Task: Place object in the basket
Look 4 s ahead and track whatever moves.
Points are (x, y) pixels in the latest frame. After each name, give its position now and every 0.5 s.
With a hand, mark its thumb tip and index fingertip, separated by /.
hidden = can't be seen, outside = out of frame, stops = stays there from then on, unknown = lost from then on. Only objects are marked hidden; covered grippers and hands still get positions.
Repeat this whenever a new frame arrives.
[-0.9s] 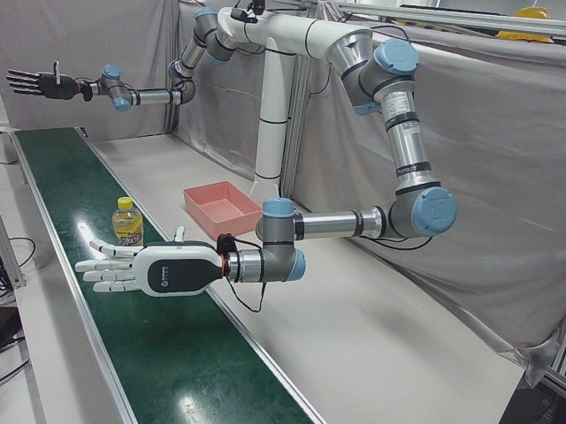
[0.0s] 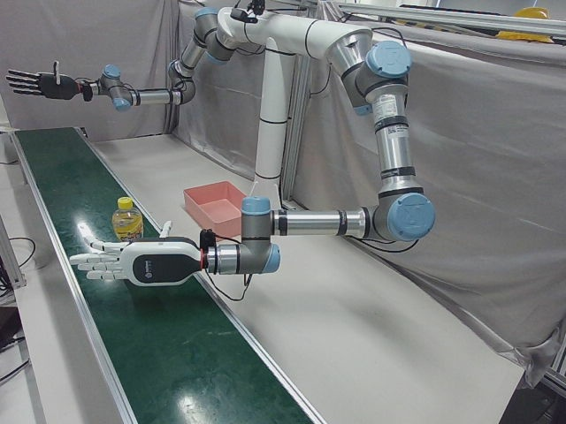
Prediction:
yellow-capped drink bottle: (129, 235) (128, 233) (127, 231) (138, 204) (164, 165) (197, 160) (212, 164) (220, 170) (226, 175)
right robot hand: (169, 223)/(90, 243) (156, 216)/(97, 230) (143, 209)/(103, 217) (148, 183)/(120, 186) (172, 149)/(148, 148) (204, 146)/(183, 146) (220, 147)/(195, 148) (230, 149)/(198, 151) (237, 151)/(201, 154)

